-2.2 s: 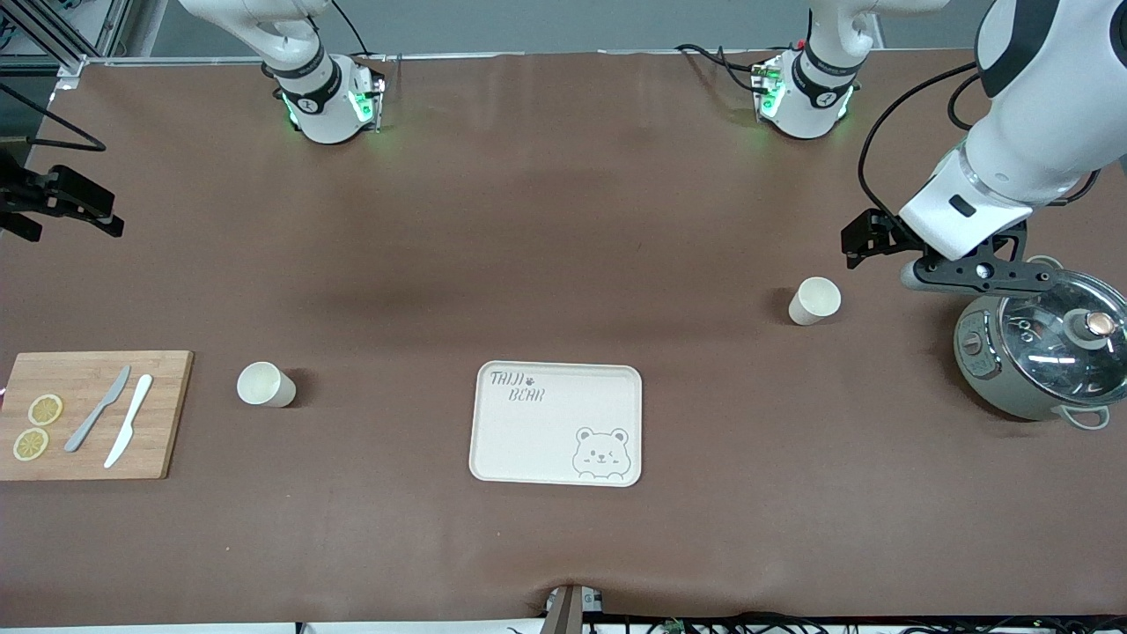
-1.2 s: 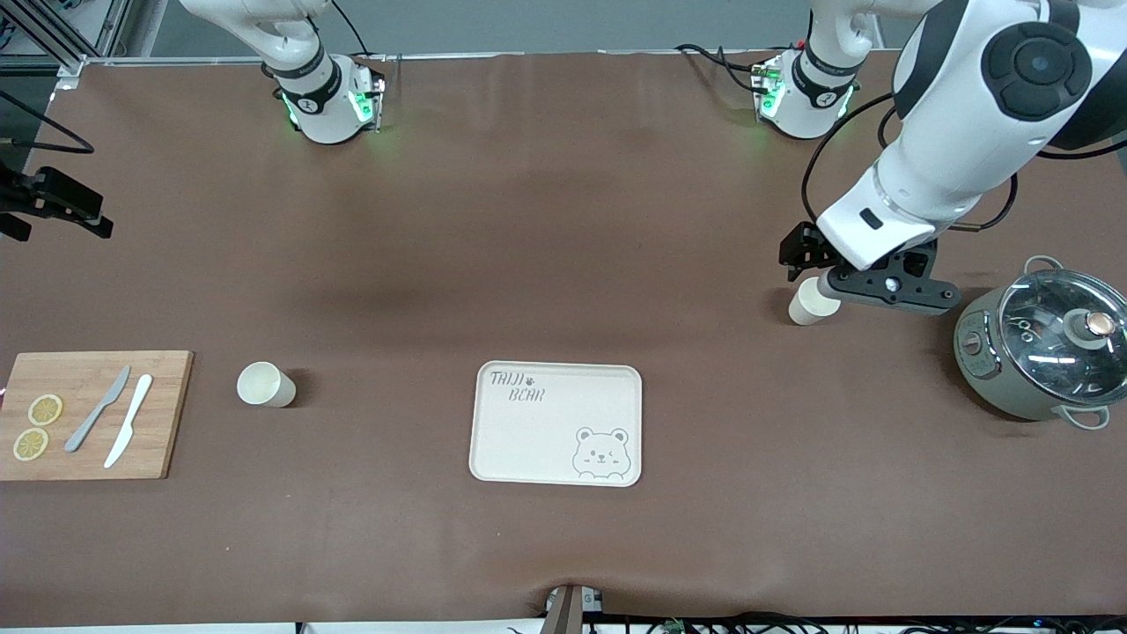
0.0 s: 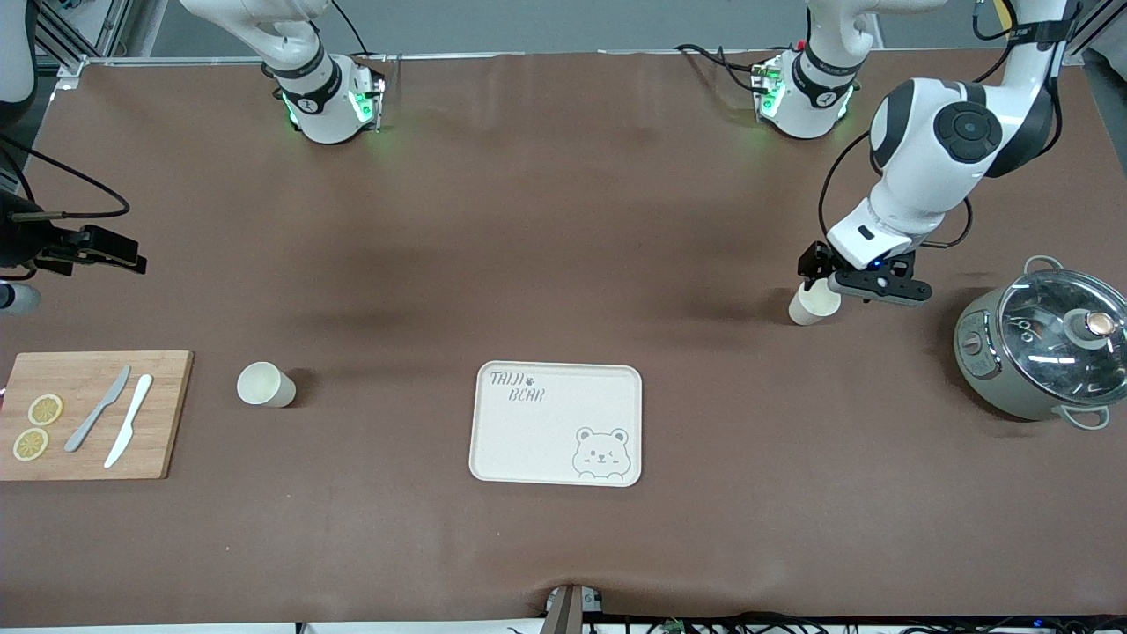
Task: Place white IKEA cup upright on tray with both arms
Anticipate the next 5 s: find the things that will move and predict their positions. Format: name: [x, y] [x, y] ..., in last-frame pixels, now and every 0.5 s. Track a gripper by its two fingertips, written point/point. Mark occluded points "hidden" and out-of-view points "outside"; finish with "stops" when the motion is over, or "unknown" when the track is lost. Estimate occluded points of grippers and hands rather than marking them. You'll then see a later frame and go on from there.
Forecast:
white cup: [814, 301] [814, 301] [814, 301] [814, 301] [814, 301] [814, 302] [817, 307] [818, 317] [801, 329] [775, 339] [727, 349]
robot's left gripper: [808, 287]/[862, 298] [810, 293]/[860, 303] [815, 299]/[864, 308] [821, 299]/[869, 307] [814, 301]/[860, 310] [819, 306]/[849, 312] [830, 314]/[833, 314] [832, 325]/[835, 325] [814, 336]/[816, 337] [797, 347]/[799, 348] [741, 354]/[743, 354]
robot's right gripper: [75, 269]/[143, 267] [81, 274]/[148, 272] [87, 285]/[149, 286] [101, 293]/[162, 294] [104, 293]/[163, 297] [141, 315]/[195, 323] [158, 322]/[209, 331] [178, 331]/[226, 340] [187, 337]/[233, 348] [189, 349]/[234, 362] [204, 362]/[248, 375]

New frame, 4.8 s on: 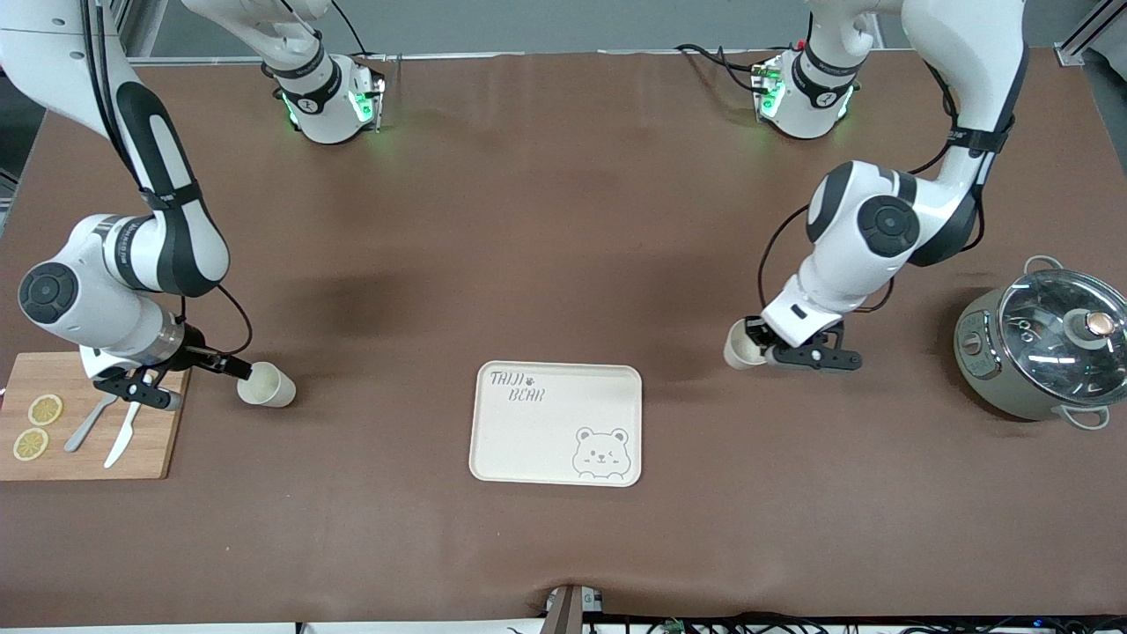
white cup: [747, 345] [687, 358] [638, 368] [609, 377] [604, 386] [605, 393] [606, 397] stops
white cup: [266, 384] [266, 384] [266, 384] [265, 385] [269, 386] [277, 387] [287, 388] [304, 392] [323, 394] [342, 394] [361, 398]
robot's left gripper: [763, 351]/[765, 351] [703, 363]/[706, 363] [654, 372]/[657, 372] [620, 378]/[622, 378] [621, 392]/[623, 392] [619, 397]/[622, 397] [622, 399]/[624, 399] [620, 403]/[623, 403] [617, 406]/[626, 405] [601, 407]/[643, 406] [608, 409]/[658, 406]
robot's right gripper: [201, 360]/[245, 374] [216, 368]/[254, 380] [235, 375]/[251, 381] [243, 379]/[244, 380] [246, 378]/[246, 379] [257, 379]/[258, 379] [265, 378]/[267, 379] [286, 379]/[287, 380] [303, 379]/[304, 380] [332, 379]/[333, 380] [344, 380]/[345, 381]

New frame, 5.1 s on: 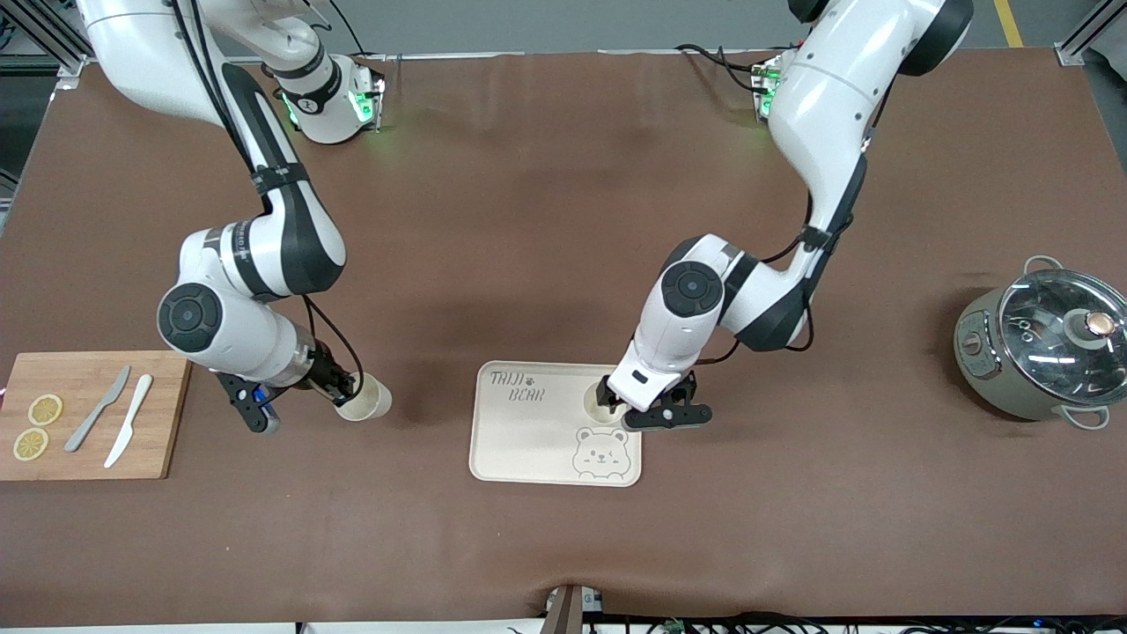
white cup: [363, 398] [421, 407] [461, 402] [477, 399] [490, 397] [502, 395] stops
robot's left gripper: [611, 408]/[661, 404] [662, 382]/[720, 380] [769, 376]/[832, 383] [851, 364]/[914, 375] [886, 342]/[950, 353] [905, 314]/[972, 322] [907, 302]/[974, 310] [911, 302]/[978, 309] [894, 289]/[963, 297] [881, 279]/[952, 288] [875, 279]/[944, 288]
robot's right gripper: [348, 380]/[348, 381] [409, 387]/[410, 388] [454, 383]/[455, 384] [484, 377]/[484, 378] [499, 377]/[499, 378] [491, 378]/[495, 386] [481, 356]/[499, 396] [427, 344]/[449, 394] [338, 325]/[368, 376] [282, 314]/[323, 356] [179, 294]/[237, 314]

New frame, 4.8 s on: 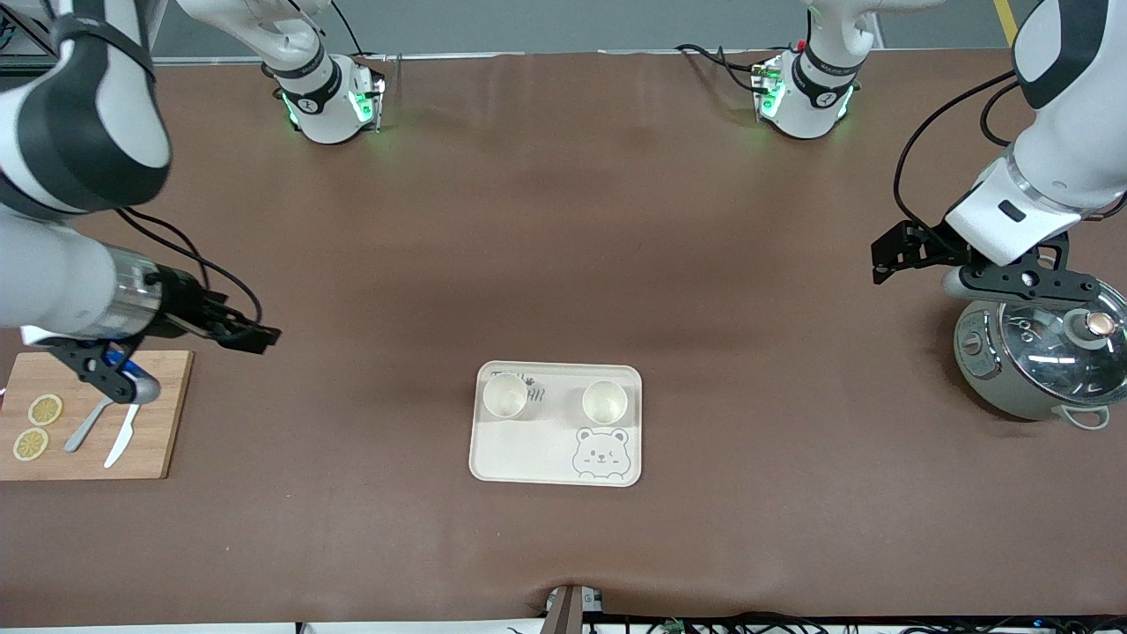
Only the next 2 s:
robot's right gripper: [226, 303]/[276, 335] [149, 287]/[215, 295] [108, 258]/[176, 257] [88, 252]/[159, 244] [49, 238]/[122, 225]

